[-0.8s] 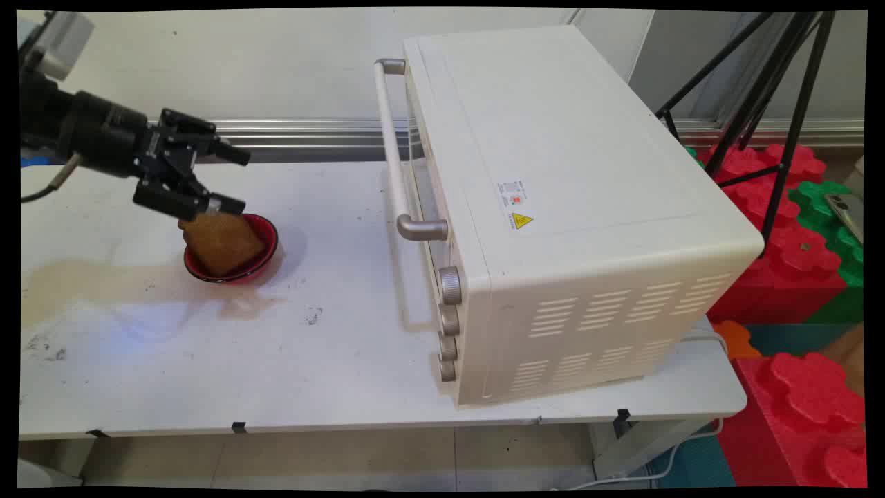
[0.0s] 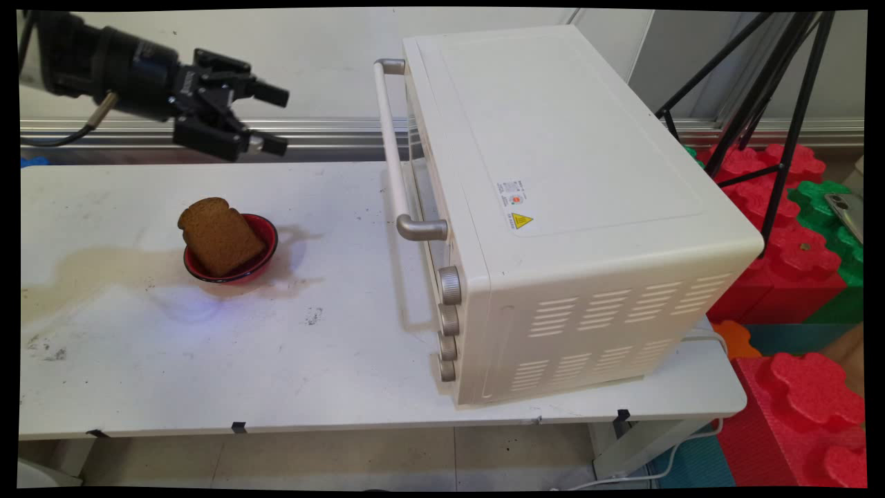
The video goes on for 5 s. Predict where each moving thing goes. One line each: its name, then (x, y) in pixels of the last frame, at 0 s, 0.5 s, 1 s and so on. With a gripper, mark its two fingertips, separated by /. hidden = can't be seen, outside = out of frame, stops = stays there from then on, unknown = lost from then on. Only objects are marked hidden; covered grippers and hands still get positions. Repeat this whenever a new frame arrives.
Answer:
oven door with handle: (418, 195) (418, 195) (418, 195) (418, 195) (418, 195) (418, 195) (412, 196) (397, 203) (381, 211) (366, 220) (354, 233)
black robot gripper: (285, 147)/(286, 98) (331, 123)/(327, 75) (364, 120)/(358, 73) (375, 122)/(369, 80) (386, 113)/(385, 102) (391, 120)/(391, 113) (394, 128)/(394, 121) (371, 147)/(372, 140) (345, 167)/(346, 160) (319, 189)/(321, 182) (297, 215)/(298, 207)

